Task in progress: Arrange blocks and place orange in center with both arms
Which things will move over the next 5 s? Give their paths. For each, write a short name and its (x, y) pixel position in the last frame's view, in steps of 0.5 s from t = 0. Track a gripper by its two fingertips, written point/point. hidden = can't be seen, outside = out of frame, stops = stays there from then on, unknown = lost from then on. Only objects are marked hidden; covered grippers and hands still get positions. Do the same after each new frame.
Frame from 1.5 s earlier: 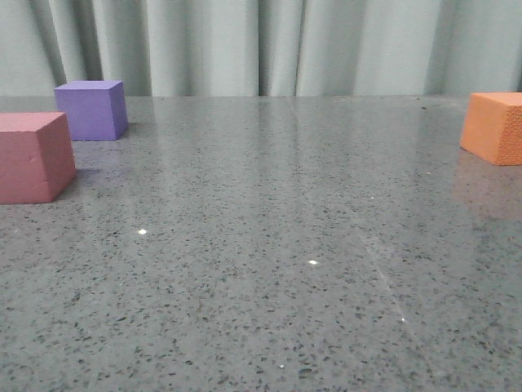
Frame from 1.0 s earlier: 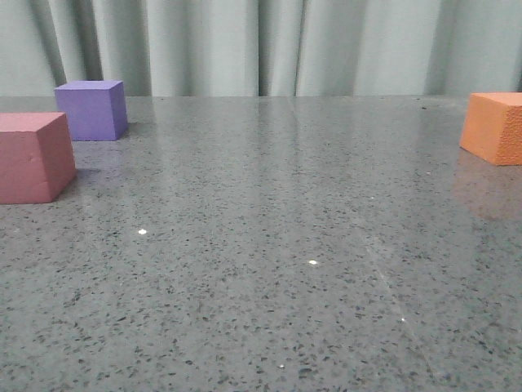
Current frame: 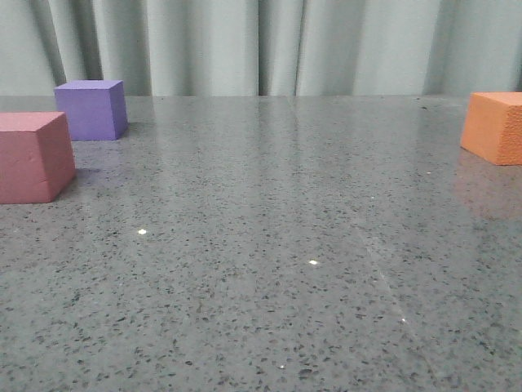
orange foam block: (502, 128) (502, 128) (502, 128) (502, 128) (456, 94) (363, 70) (290, 122) (290, 120) (288, 127) stops
robot's right gripper: outside outside (503, 24)/outside (478, 103)/outside (473, 82)/(518, 82) (324, 48)/(367, 57) (269, 103)/(314, 111) (269, 95)/(320, 103) (268, 35)/(332, 48) outside outside

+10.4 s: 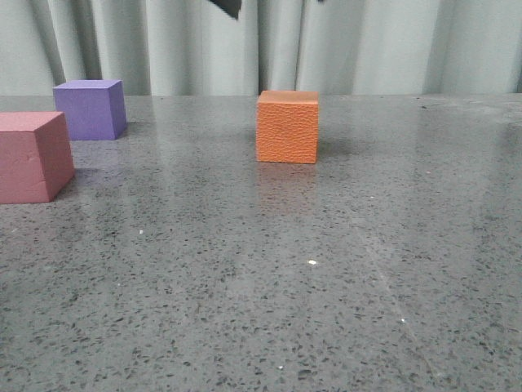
orange foam block: (288, 127) (288, 127) (288, 128) (255, 118) (172, 91) (88, 64) (58, 96) (60, 123) (67, 128) stops
robot's left gripper: (248, 2)/outside (254, 65)/(314, 57) (264, 115)/(323, 110) (274, 120)/(315, 117) outside (74, 37)/(117, 36) (39, 93)/(82, 91) (49, 109)/(91, 104) (49, 132)/(108, 126) (13, 59)/(84, 48) outside

